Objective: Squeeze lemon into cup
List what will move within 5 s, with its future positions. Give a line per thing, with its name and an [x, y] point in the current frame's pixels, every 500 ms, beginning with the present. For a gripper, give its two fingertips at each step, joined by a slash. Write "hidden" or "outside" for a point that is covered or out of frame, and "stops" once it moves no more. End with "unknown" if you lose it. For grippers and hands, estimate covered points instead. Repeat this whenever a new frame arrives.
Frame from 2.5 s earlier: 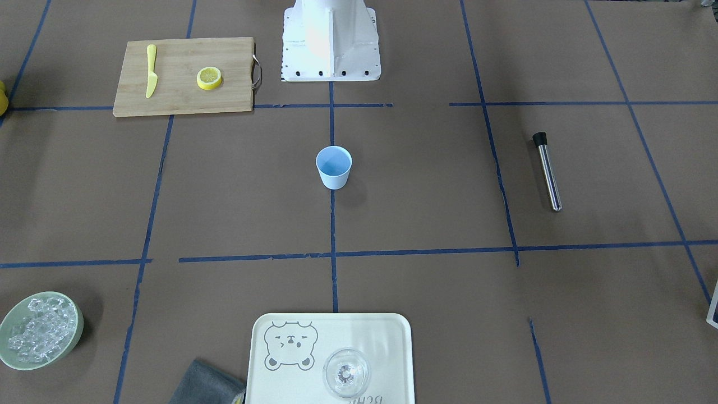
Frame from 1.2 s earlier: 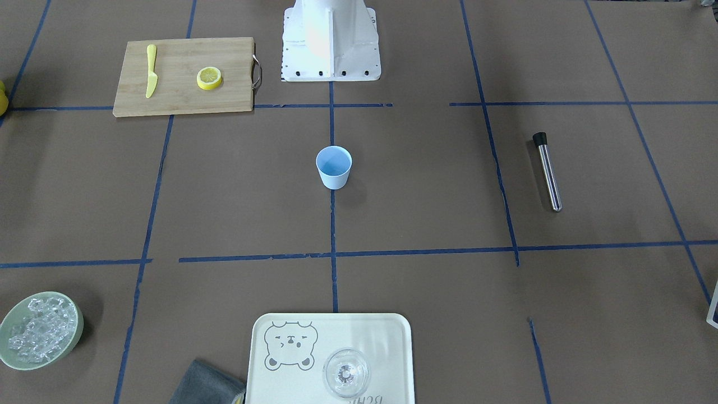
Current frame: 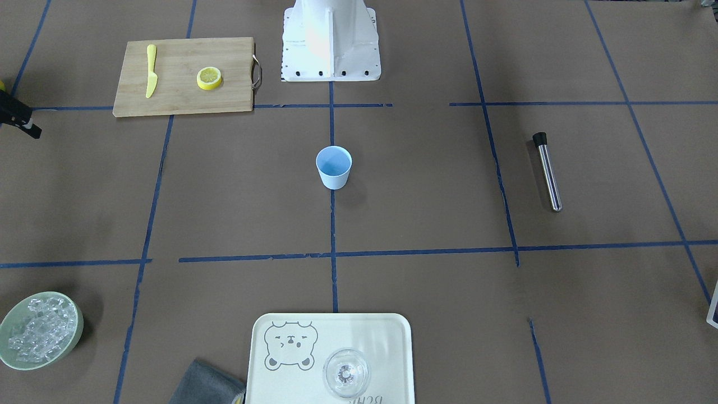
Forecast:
robot's right gripper: [38, 136]/outside [105, 125]/[67, 129] [172, 102]/[136, 103] [207, 86]/[172, 87] [219, 84]/[185, 83] [226, 83]/[191, 81] [225, 84]/[191, 82] [225, 85]/[191, 82] [226, 81]/[193, 78] stops

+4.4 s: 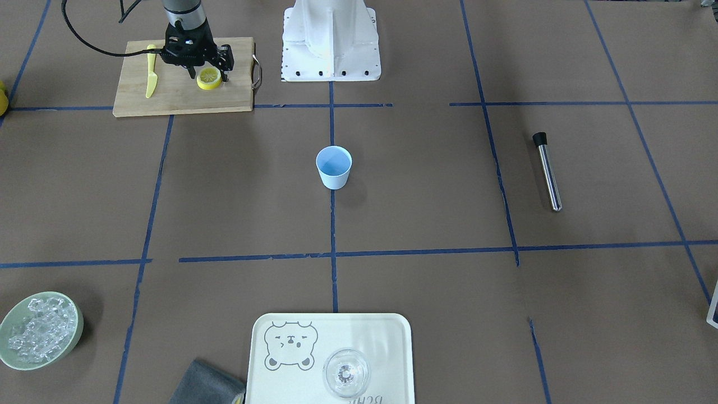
yellow lemon slice: [209, 76] [208, 76] [206, 74] [204, 72] [205, 72] [228, 83] [251, 94] [276, 108] [308, 131] [333, 147] [333, 151]
robot's right gripper: [224, 81]/[195, 78] [221, 82]/[197, 80] [220, 83]/[197, 80] [215, 78]/[193, 76] [216, 76]/[193, 73] [226, 79]/[203, 77] [255, 88]/[232, 86] [293, 111]/[269, 108] [330, 137]/[305, 134] [349, 153]/[324, 149] [349, 159]/[323, 154]

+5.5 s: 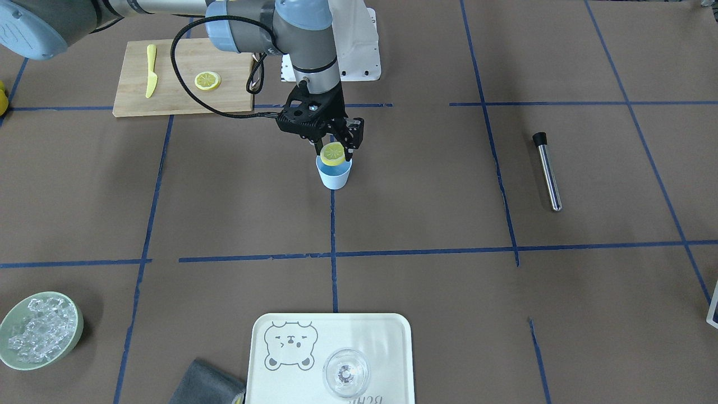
yellow lemon slice: [332, 154] [333, 160] [334, 167] stops
steel muddler with black tip: [547, 172] [547, 172] [547, 172] [547, 172] [547, 172] [547, 172] [547, 171] [532, 164] [486, 154] [422, 143] [384, 141]
robot's left gripper: outside outside outside/[684, 144] [633, 185]/[596, 179] [584, 194]/[550, 193] [566, 194]/[536, 192] [553, 193]/[543, 192] [544, 188]/[533, 186] [492, 180]/[479, 176] [407, 159]/[393, 152] [349, 145]/[334, 136]
robot's right gripper: [348, 160]/[320, 154] [350, 159]/[315, 152] [294, 157]/[255, 152] [198, 167]/[155, 165] [135, 169]/[90, 170] [121, 168]/[75, 170] [120, 166]/[74, 168] [114, 165]/[69, 167] [102, 167]/[57, 168] [88, 168]/[42, 168] [85, 165]/[41, 164]

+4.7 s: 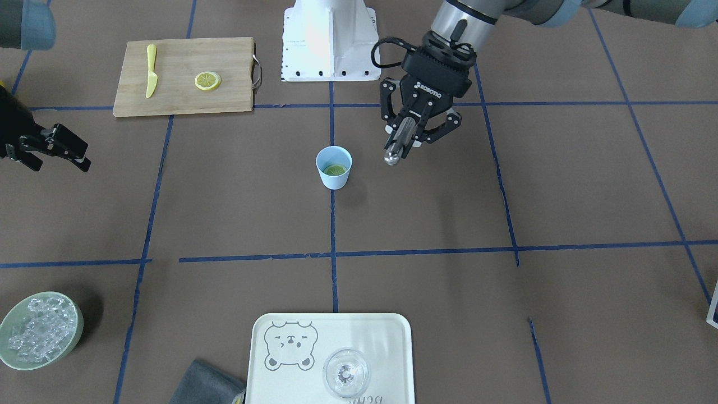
steel muddler with black tip: [401, 139] [376, 142] [352, 145] [334, 148] [333, 154] [332, 159] [333, 162] [334, 164] [324, 146] [343, 147] [394, 157]
robot's left gripper: [383, 152]/[368, 144] [342, 147]/[327, 139] [344, 149]/[329, 142] [338, 152]/[324, 146] [333, 152]/[320, 146] [334, 162]/[321, 156] [335, 164]/[322, 159] [336, 167]/[323, 161] [325, 152]/[312, 146] [319, 118]/[304, 110] [391, 177]/[376, 170]

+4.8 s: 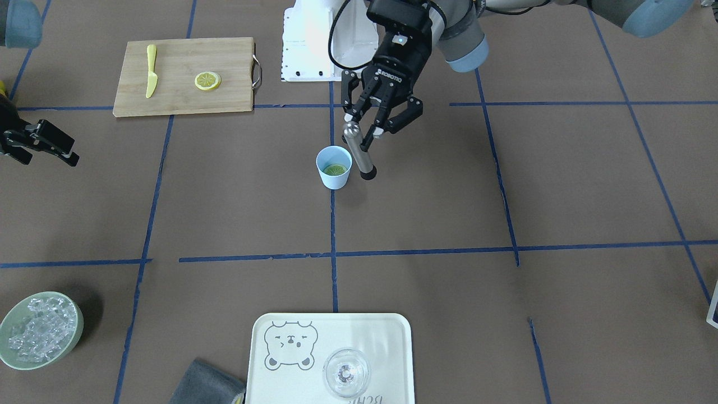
steel muddler with black tip: [360, 151] [445, 166] [529, 181] [548, 177] [551, 168] [555, 159] stops
robot's left gripper: [357, 148]/[342, 141] [445, 208]/[431, 200] [541, 213]/[527, 210] [580, 181]/[568, 182] [584, 179]/[572, 180] [565, 179]/[554, 179] [562, 181]/[551, 182] [562, 183]/[551, 183] [568, 182]/[546, 183] [607, 185]/[566, 182] outside/[678, 157]
robot's right gripper: [75, 162]/[31, 161] [73, 163]/[29, 161] [72, 164]/[28, 163] [72, 166]/[27, 165] [72, 165]/[28, 165] [73, 165]/[28, 164] [73, 165]/[28, 164] [73, 165]/[28, 165] [73, 165]/[28, 165] [49, 165]/[3, 166] outside

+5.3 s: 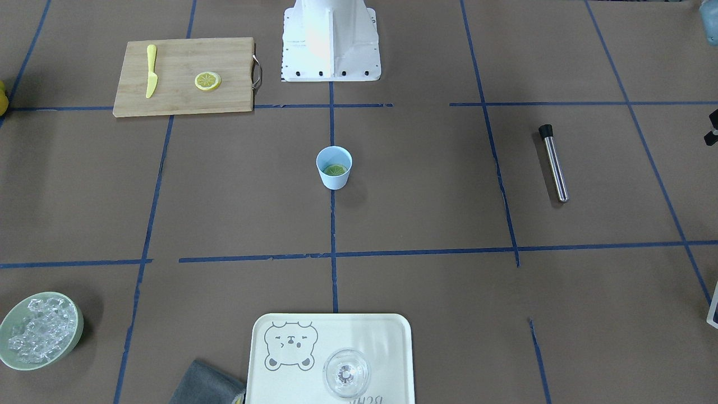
robot's left gripper: outside/[713, 136] outside stops

